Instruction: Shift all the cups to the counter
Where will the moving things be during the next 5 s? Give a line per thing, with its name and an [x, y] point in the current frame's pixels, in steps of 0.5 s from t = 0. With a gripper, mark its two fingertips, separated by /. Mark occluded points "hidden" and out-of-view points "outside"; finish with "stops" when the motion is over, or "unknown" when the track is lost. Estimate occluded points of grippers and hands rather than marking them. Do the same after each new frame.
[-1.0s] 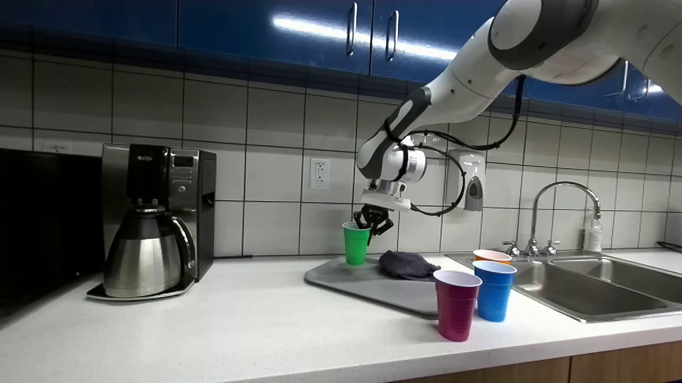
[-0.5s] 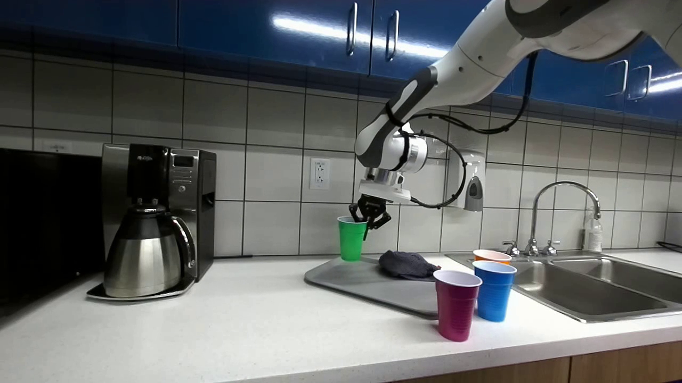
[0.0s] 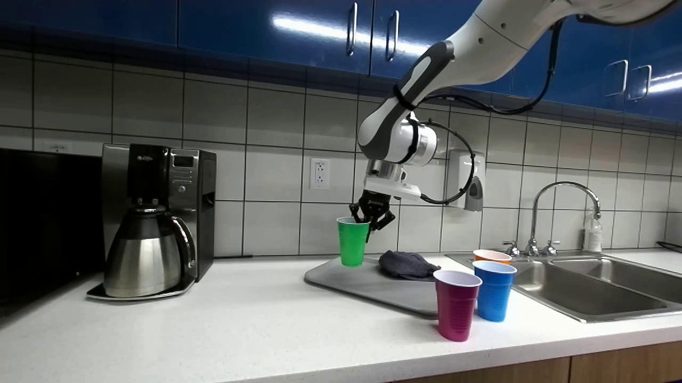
green plastic cup: [353, 242] [355, 251] [357, 264] [359, 276] [361, 288] stops
gripper: [365, 242]/[364, 242] [367, 251]/[367, 251] [369, 266]/[368, 266] [371, 279]/[371, 279] [374, 284]/[373, 284] [385, 285]/[367, 287] [390, 274]/[361, 276] [391, 258]/[362, 258] [396, 245]/[367, 243] [410, 239]/[381, 235] [420, 235]/[390, 228]

